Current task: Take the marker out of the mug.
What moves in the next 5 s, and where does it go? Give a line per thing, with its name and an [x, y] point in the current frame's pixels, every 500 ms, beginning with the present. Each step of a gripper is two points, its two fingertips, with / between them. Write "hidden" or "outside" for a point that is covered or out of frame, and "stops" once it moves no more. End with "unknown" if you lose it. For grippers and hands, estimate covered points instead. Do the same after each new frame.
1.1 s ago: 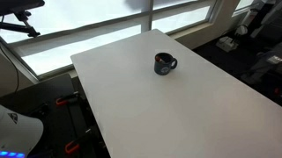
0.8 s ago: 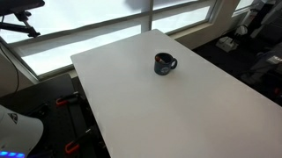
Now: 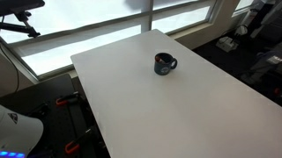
gripper: outside outside [148, 23]/[128, 15] [158, 34]/[139, 27] [160, 35]/[141, 28] [175, 32]/[159, 25] [172, 38]/[160, 29] [173, 45]/[162, 37] [172, 50]/[162, 43] [169, 53]/[160, 47] [167, 57]/[159, 52]

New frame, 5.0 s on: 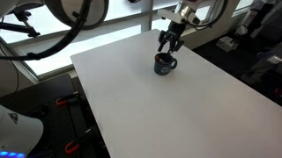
marker with red cap: [162, 61] [162, 61] [162, 62] [162, 62] [161, 63] [163, 60] [166, 52] [174, 49] [179, 58] [177, 67] [172, 73]
gripper: [167, 57]/[159, 52] [167, 61]/[160, 56] [164, 61]/[158, 57] [161, 61]/[159, 59] [160, 61]/[158, 60] [162, 58]/[159, 56] [165, 49]/[163, 48] [174, 44]/[171, 43] [180, 53]/[177, 51] [181, 65]/[178, 63] [176, 71]/[174, 69]

